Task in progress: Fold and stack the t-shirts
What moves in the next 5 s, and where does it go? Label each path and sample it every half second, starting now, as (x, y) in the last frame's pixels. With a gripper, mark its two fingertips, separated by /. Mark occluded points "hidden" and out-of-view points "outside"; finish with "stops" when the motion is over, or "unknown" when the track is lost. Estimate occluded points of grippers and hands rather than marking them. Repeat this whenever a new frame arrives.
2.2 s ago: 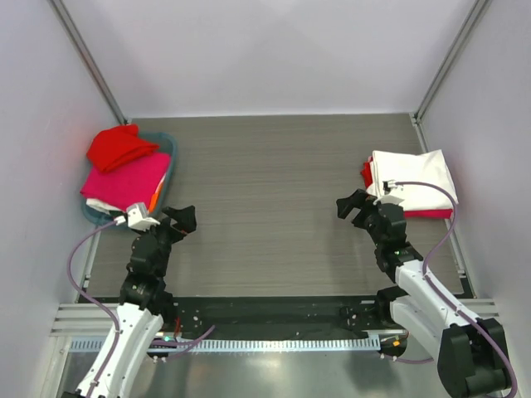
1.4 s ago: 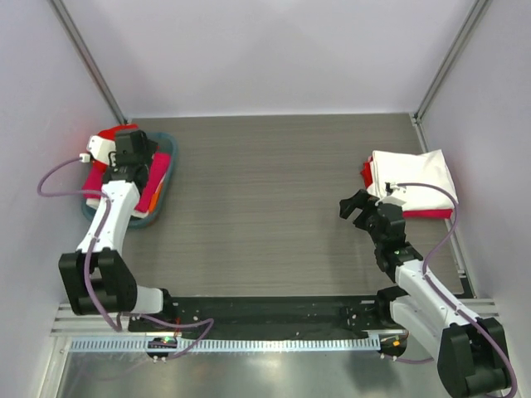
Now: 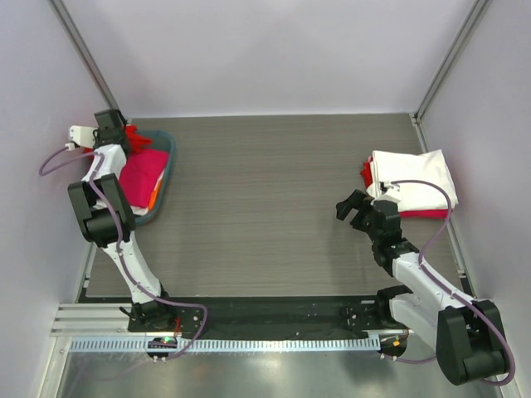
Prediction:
red t-shirt: (117, 143) (171, 126) (233, 107) (269, 173) (268, 193) (265, 193) (277, 198) (285, 211) (279, 226) stops
robot's left gripper: (117, 140)/(117, 140) (122, 114)/(122, 114) (208, 90)/(208, 89) (235, 195)/(250, 178) (270, 211)/(291, 214) (262, 211)/(276, 217) (279, 206)/(279, 206) (226, 205)/(240, 195) (233, 218)/(252, 213) (257, 205)/(277, 205) (260, 213)/(267, 214)
robot's right gripper: (338, 205)/(361, 213) (338, 205)/(361, 213) (338, 204)/(361, 212) (338, 204)/(361, 212) (338, 204)/(356, 210) (338, 203)/(357, 209) (338, 204)/(357, 210) (338, 205)/(357, 211) (322, 224)/(337, 230) (313, 222)/(327, 229) (310, 224)/(310, 224)

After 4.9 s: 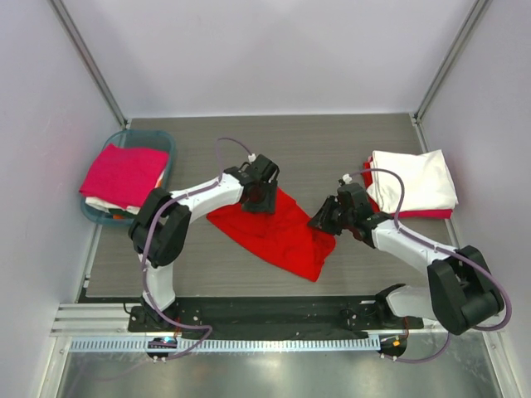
red t-shirt: (275, 227) (278, 220) (285, 210) (275, 221) (275, 221) (275, 222) (277, 222) (278, 221) (276, 214) (268, 203) (279, 209)
robot's left gripper: (257, 212)/(272, 212) (231, 204)/(231, 204) (181, 211)/(187, 205) (205, 207)/(229, 198) (231, 218)/(254, 215) (248, 227)/(268, 230) (257, 238)/(268, 240) (257, 225)/(257, 225) (216, 176)/(216, 176) (200, 135)/(206, 131) (218, 187)/(235, 183)
robot's right gripper: (308, 224)/(311, 225) (329, 204)/(329, 204) (350, 204)/(350, 204) (335, 214)/(349, 220) (305, 199)/(319, 200) (304, 204)/(309, 204) (318, 194)/(318, 194) (336, 192)/(336, 192) (338, 197)/(338, 197) (364, 196)/(364, 196) (359, 205)/(359, 205)

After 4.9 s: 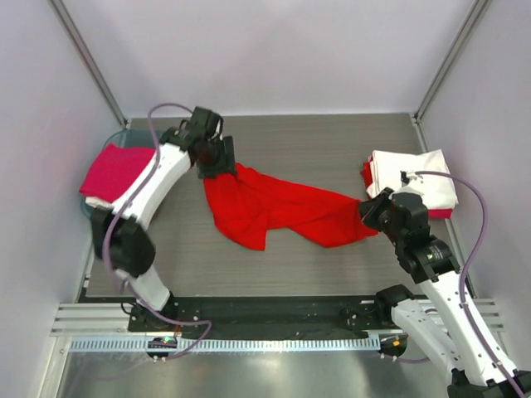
red t-shirt: (279, 209) (277, 207) (277, 207) (277, 207) (277, 207) (276, 207) (276, 207) (276, 207) (275, 206) (267, 209) (259, 212)
robot's left gripper: (218, 178)/(235, 174) (213, 237)/(237, 225) (237, 242)/(252, 229) (252, 241)/(263, 230) (252, 241)/(261, 232) (211, 243)/(221, 234) (231, 250)/(246, 242) (246, 249)/(256, 244) (227, 238)/(227, 238) (188, 225)/(188, 225) (172, 224)/(172, 224)
robot's right gripper: (359, 205)/(359, 205) (358, 209)/(358, 209) (354, 215)/(354, 215) (353, 215)/(353, 215) (353, 215)/(353, 215) (352, 215)/(352, 215) (352, 215)/(352, 215) (351, 215)/(351, 215) (338, 216)/(338, 216) (306, 233)/(307, 233) (316, 239)/(325, 241)

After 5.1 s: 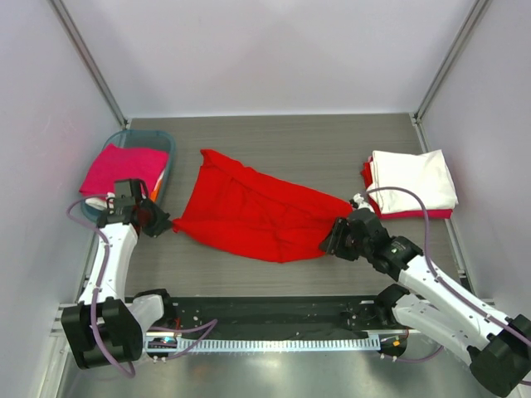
red t-shirt: (256, 213) (256, 213) (256, 213) (257, 213) (257, 213) (258, 213) (259, 214) (272, 190) (293, 151) (299, 172) (297, 209)
robot's left gripper: (173, 224)/(173, 224) (173, 224)/(173, 224) (173, 225)/(173, 225) (173, 224)/(173, 224) (173, 224)/(173, 224) (173, 224)/(173, 224) (173, 224)/(173, 224) (174, 217)/(174, 217) (144, 125)/(144, 125) (118, 129)/(118, 129) (149, 132)/(149, 132)
robot's right gripper: (319, 246)/(328, 249) (318, 240)/(328, 243) (322, 245)/(330, 249) (319, 242)/(321, 244) (316, 236)/(321, 239) (318, 234)/(318, 234) (324, 218)/(324, 218) (327, 192)/(327, 192) (377, 80)/(377, 80) outside (408, 69)/(408, 69)

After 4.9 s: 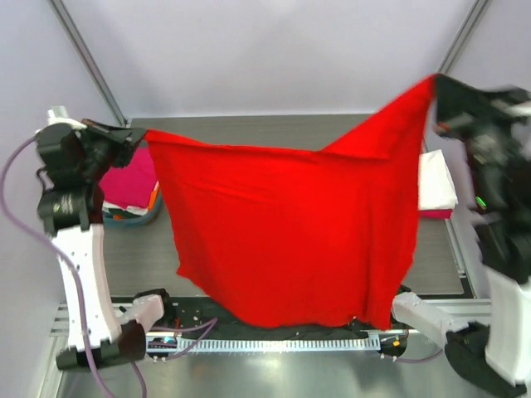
red t-shirt: (299, 222) (282, 119) (330, 108) (353, 129) (341, 128) (301, 146) (257, 176) (268, 187) (280, 187) (280, 187) (272, 187)
robot's left gripper: (143, 129)/(143, 129) (144, 66)/(144, 66) (146, 84)/(146, 84) (252, 175)/(265, 163) (280, 170)/(293, 160) (187, 166)/(200, 148) (190, 193)/(204, 175) (201, 213)/(214, 199) (210, 202)/(223, 187) (225, 189)/(225, 189) (189, 166)/(189, 166)
robot's right gripper: (432, 72)/(432, 72) outside (411, 51)/(411, 51) (382, 133)/(382, 133) (364, 108)/(364, 108) (218, 125)/(218, 125) (314, 125)/(314, 125) (345, 168)/(345, 168) (366, 171)/(366, 171) (366, 170)/(366, 170) (369, 162)/(369, 162)

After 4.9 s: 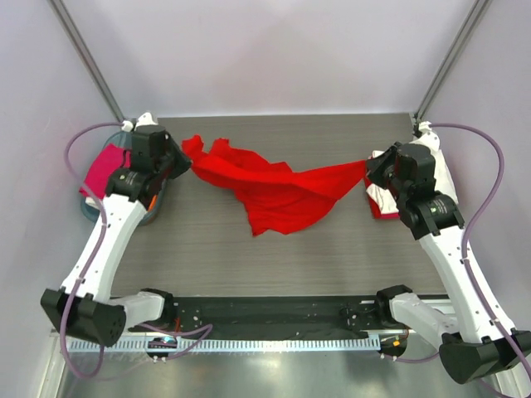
red t-shirt: (274, 186) (264, 197) (265, 198) (265, 198) (264, 198) (262, 198) (259, 200) (259, 203) stops
robot's left gripper: (191, 160)/(191, 160) (181, 222)/(206, 207) (197, 214)/(206, 210) (201, 209)/(212, 203) (206, 210)/(206, 210) (200, 209)/(200, 209) (203, 212)/(203, 211) (203, 225)/(205, 224) (200, 218)/(200, 218) (193, 211)/(193, 211) (194, 226)/(202, 222)
robot's right gripper: (369, 162)/(369, 162) (376, 172)/(376, 172) (369, 185)/(369, 185) (365, 187)/(365, 187) (363, 189)/(363, 189) (364, 189)/(364, 189) (357, 197)/(357, 197) (356, 199)/(356, 199) (357, 197)/(357, 197) (353, 190)/(354, 191) (352, 191)/(352, 191)

